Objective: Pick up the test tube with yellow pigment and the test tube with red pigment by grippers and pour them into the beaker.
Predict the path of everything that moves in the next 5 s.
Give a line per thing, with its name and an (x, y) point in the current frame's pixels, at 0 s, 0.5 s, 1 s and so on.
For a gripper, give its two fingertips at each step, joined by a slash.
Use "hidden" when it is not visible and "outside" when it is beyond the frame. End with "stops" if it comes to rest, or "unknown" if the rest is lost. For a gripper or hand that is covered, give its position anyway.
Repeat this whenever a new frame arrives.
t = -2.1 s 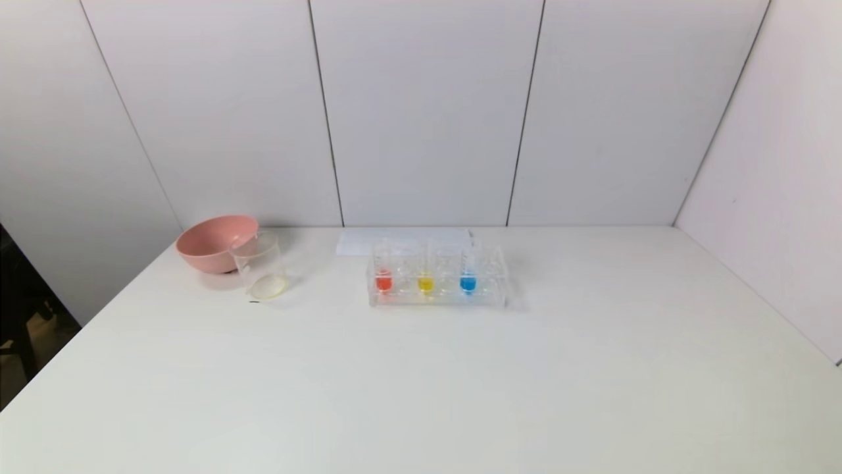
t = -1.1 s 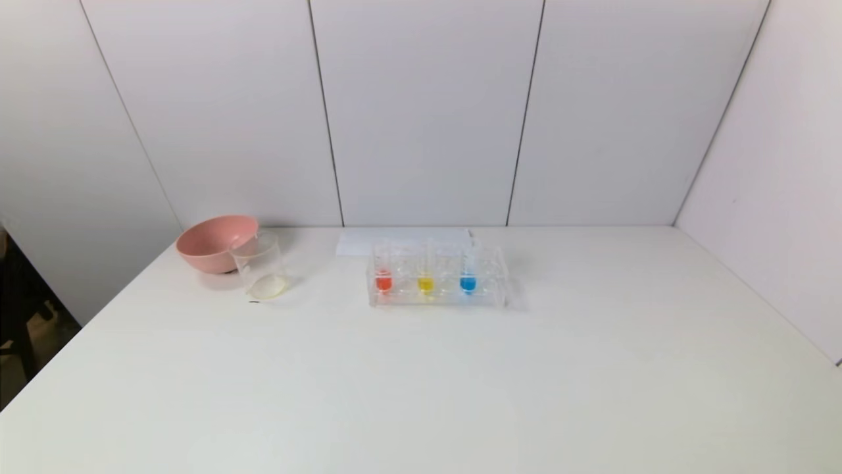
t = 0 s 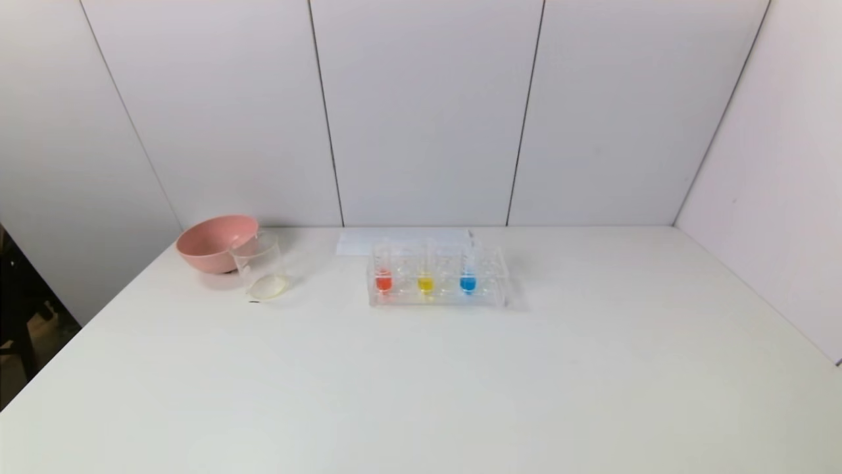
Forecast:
robot's left gripper: outside outside outside outside outside/(28, 235) (61, 180)/(146, 184) (169, 181)/(236, 188) (238, 203)/(295, 212) (286, 218)/(339, 230) (322, 229)/(373, 242) (340, 239)/(389, 252)

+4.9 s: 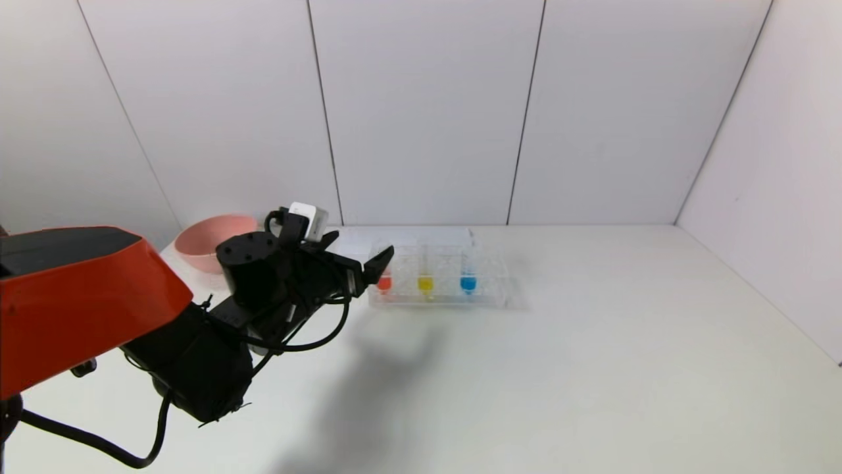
test tube with red pigment: (383, 270) (383, 270) (383, 270) (383, 270) (383, 270) (383, 268) (382, 266) (376, 246) (368, 213) (344, 183) (286, 158)
robot's left gripper: (338, 237)/(387, 250) (349, 250)/(396, 263) (350, 250)/(397, 262) (353, 250)/(400, 262) (364, 250)/(403, 261) (380, 253)/(391, 256) (379, 252)/(390, 255) (374, 236)/(385, 239) (368, 200)/(380, 203) (343, 170)/(356, 171) (287, 143)/(300, 144)

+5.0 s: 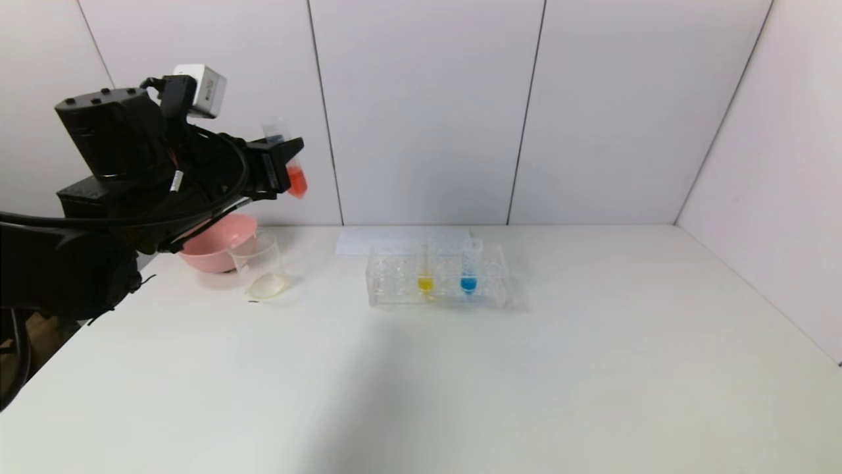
test tube with red pigment: (286, 158) (222, 149) (164, 158) (148, 180) (153, 197) (164, 214) (174, 228) (189, 227) (199, 231) stops
robot's left gripper: (287, 143)/(300, 144) (222, 133)/(236, 134) (163, 143)/(177, 143) (140, 164)/(154, 163) (150, 188)/(163, 188) (160, 201)/(172, 202) (174, 215)/(186, 216) (187, 217)/(199, 218) (203, 221)/(213, 224) (210, 212)/(220, 217) (209, 220)/(217, 227)

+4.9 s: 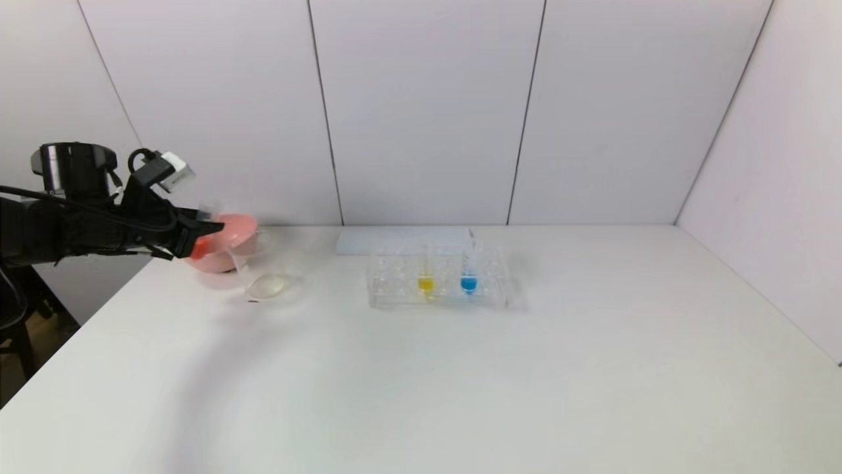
test tube with red pigment: (204, 232) (199, 230) (195, 225) (193, 238) (192, 243) (194, 243) (191, 242) (188, 243) (187, 244) (192, 244) (197, 244)
robot's left gripper: (210, 217)/(219, 223) (207, 219)/(214, 227) (207, 214)/(213, 224) (204, 232)/(208, 242) (204, 235)/(208, 245) (207, 233)/(211, 243) (204, 236)/(208, 246) (199, 235)/(200, 246) (205, 237)/(205, 248) (209, 240)/(210, 251) (213, 238)/(214, 250)

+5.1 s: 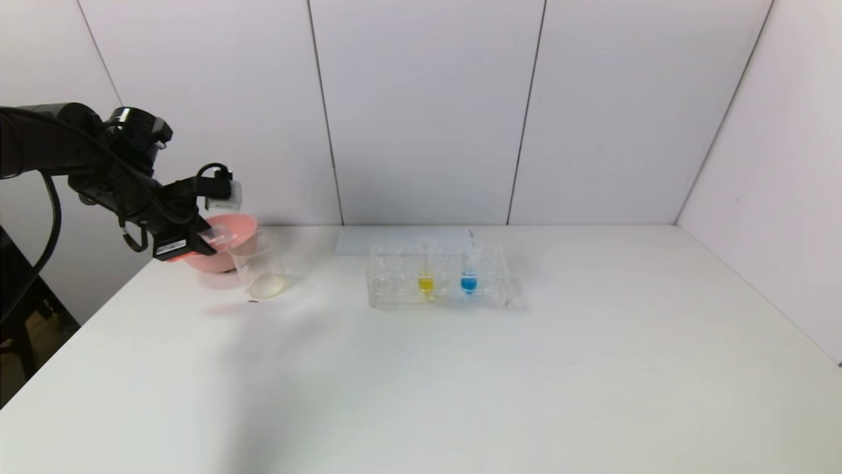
test tube with red pigment: (199, 244) (206, 240) (208, 238) (210, 237) (213, 237) (215, 236) (216, 233) stops

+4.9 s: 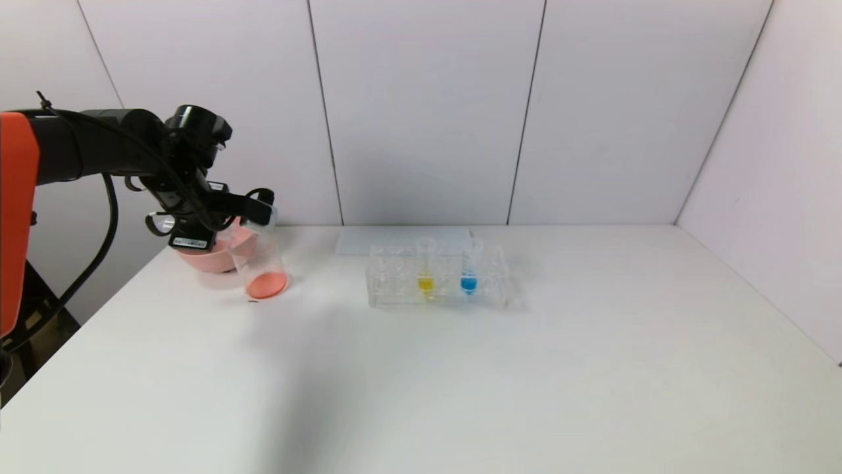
test tube with red pigment: (222, 230) (218, 228) (216, 223) (220, 203) (219, 174) (197, 159) (188, 163) (195, 194) (199, 213) (197, 219) (213, 239)
robot's left gripper: (217, 227)/(213, 239) (215, 226)/(212, 239) (219, 223)/(217, 235) (230, 201)/(234, 212) (226, 157)/(236, 164) (186, 142)/(200, 143) (187, 148)/(200, 148) (191, 186)/(203, 185) (198, 205)/(209, 204) (193, 210)/(204, 208) (179, 212)/(208, 207)

